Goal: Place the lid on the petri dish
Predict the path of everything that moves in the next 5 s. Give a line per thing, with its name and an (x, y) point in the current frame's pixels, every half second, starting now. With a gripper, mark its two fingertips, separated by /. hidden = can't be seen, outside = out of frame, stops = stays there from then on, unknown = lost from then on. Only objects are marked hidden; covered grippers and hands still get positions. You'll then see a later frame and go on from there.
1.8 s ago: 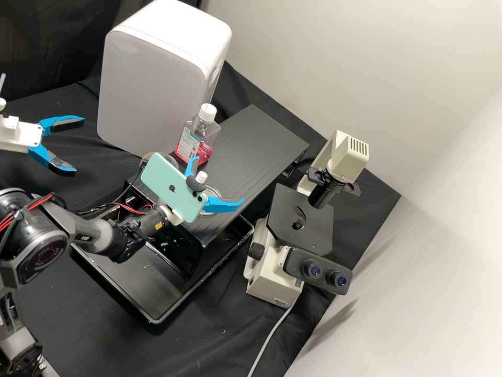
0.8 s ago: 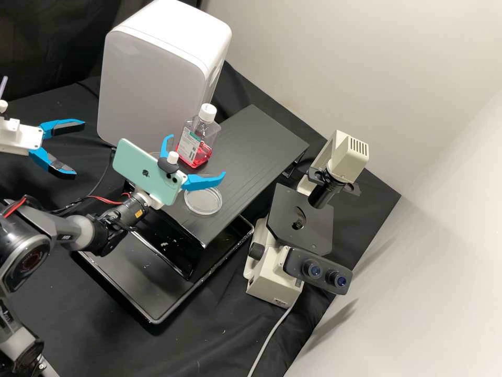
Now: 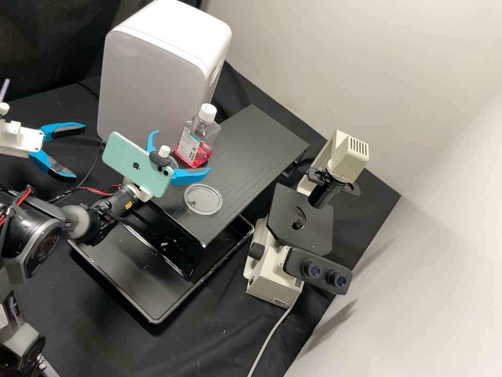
robot's right gripper: (206, 172)/(155, 133) (201, 168)/(148, 131) (191, 180)/(141, 143) (190, 183)/(139, 146) (187, 178)/(150, 151) (188, 179)/(151, 152) (194, 187)/(146, 149) (200, 194)/(156, 154) (200, 192)/(155, 153) (200, 189)/(154, 148) (196, 176)/(146, 137)

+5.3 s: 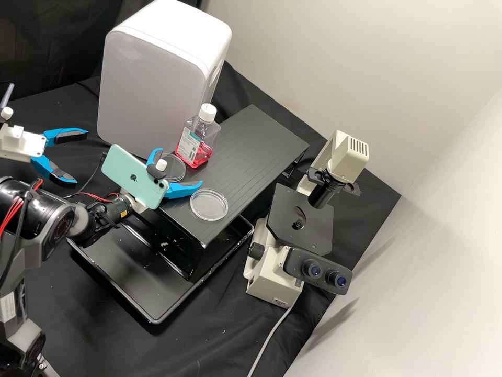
robot's right gripper: (200, 194)/(155, 155) (200, 190)/(154, 151) (202, 183)/(154, 140) (194, 180)/(144, 143) (190, 183)/(141, 146) (192, 189)/(145, 152) (199, 193)/(154, 156) (195, 186)/(162, 158) (196, 188)/(163, 159) stops

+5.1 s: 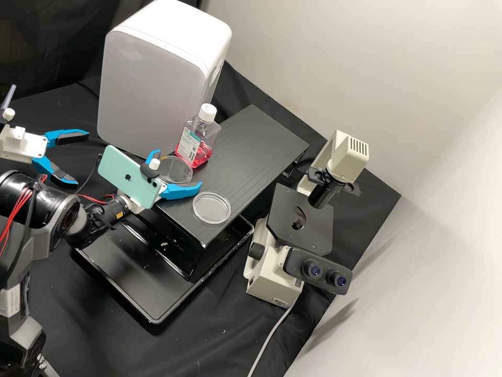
clear petri dish lid: (173, 171) (176, 174) (176, 176) (176, 177) (180, 178) (193, 189) (207, 200) (213, 200) (211, 197) (208, 195) (207, 196)
robot's right gripper: (195, 186)/(162, 158) (196, 188)/(163, 159) (196, 187)/(163, 158) (201, 191)/(167, 159) (222, 215)/(195, 177) (231, 218)/(204, 180) (224, 213)/(197, 177) (222, 214)/(195, 177) (221, 217)/(193, 179) (218, 216)/(191, 178) (219, 222)/(192, 183)

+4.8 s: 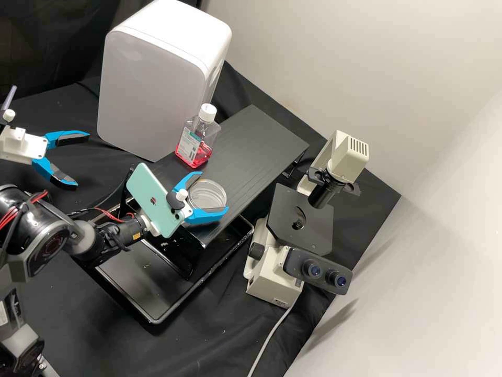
robot's right gripper: (222, 214)/(195, 177) (222, 217)/(195, 180) (219, 215)/(191, 178) (218, 220)/(191, 182) (223, 222)/(196, 183) (220, 220)/(193, 182) (222, 219)/(195, 182) (220, 218)/(193, 181) (216, 217)/(189, 179) (223, 228)/(198, 189) (220, 223)/(193, 185)

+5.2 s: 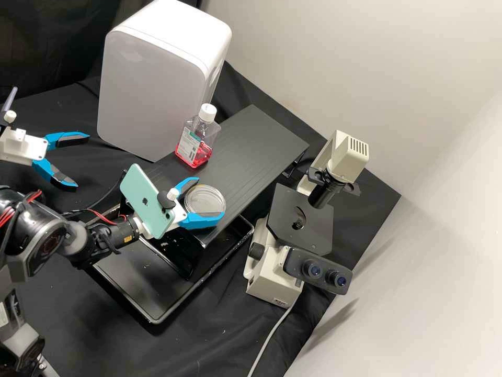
robot's right gripper: (219, 217)/(191, 181) (217, 217)/(189, 180) (223, 228)/(198, 190) (217, 216)/(189, 180) (218, 216)/(190, 181) (217, 215)/(189, 180) (214, 212)/(186, 178) (218, 221)/(180, 175) (216, 223)/(178, 177) (213, 217)/(185, 183) (213, 217)/(185, 184)

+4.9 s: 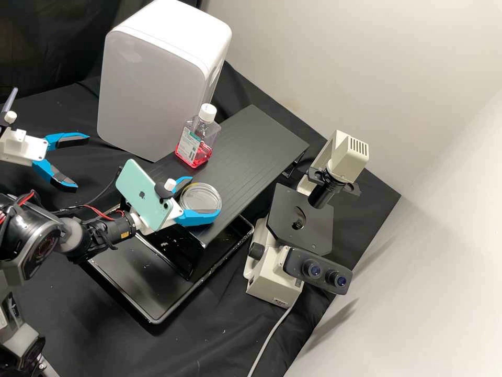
clear petri dish lid: (200, 200) (201, 200) (201, 200) (201, 200) (201, 200) (203, 202) (210, 206) stops
clear petri dish base: (202, 200) (202, 201) (202, 201) (202, 201) (202, 201) (204, 203) (211, 208) stops
robot's right gripper: (218, 221)/(180, 175) (216, 223)/(178, 177) (213, 217)/(185, 183) (213, 217)/(185, 184) (220, 226)/(194, 189) (220, 225)/(195, 187) (220, 225)/(194, 186) (222, 233)/(186, 182) (220, 235)/(186, 184) (219, 228)/(183, 178) (219, 232)/(185, 183)

